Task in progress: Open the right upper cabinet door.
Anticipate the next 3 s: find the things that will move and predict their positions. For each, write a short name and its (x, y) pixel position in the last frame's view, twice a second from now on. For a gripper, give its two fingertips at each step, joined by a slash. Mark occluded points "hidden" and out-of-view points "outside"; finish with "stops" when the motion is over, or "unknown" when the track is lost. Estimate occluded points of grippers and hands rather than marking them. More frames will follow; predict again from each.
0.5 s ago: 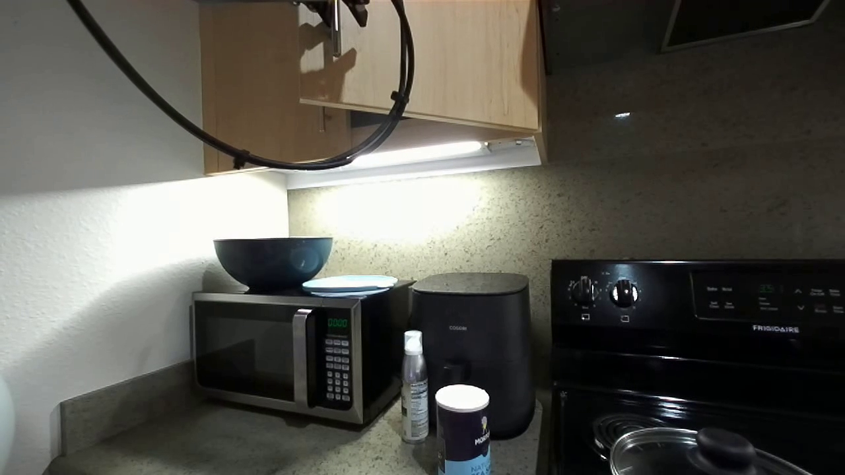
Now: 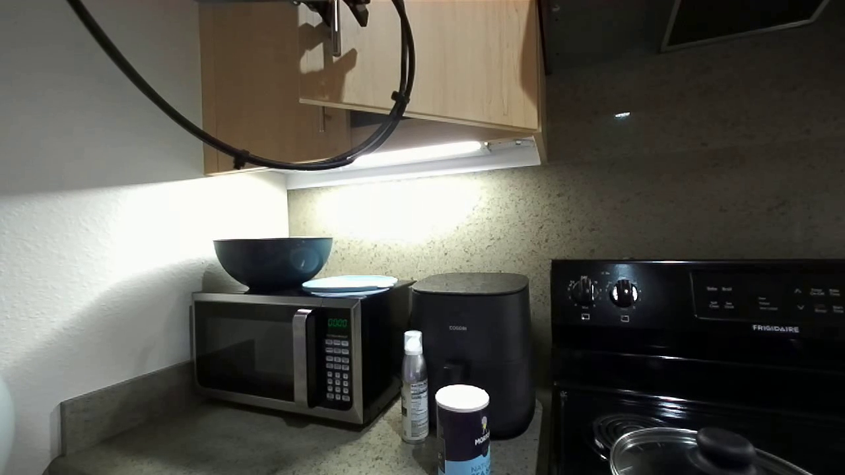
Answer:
robot gripper: (329, 25)/(363, 25) (324, 19)/(369, 18) (319, 13)/(375, 12) (314, 8)/(380, 5) stops

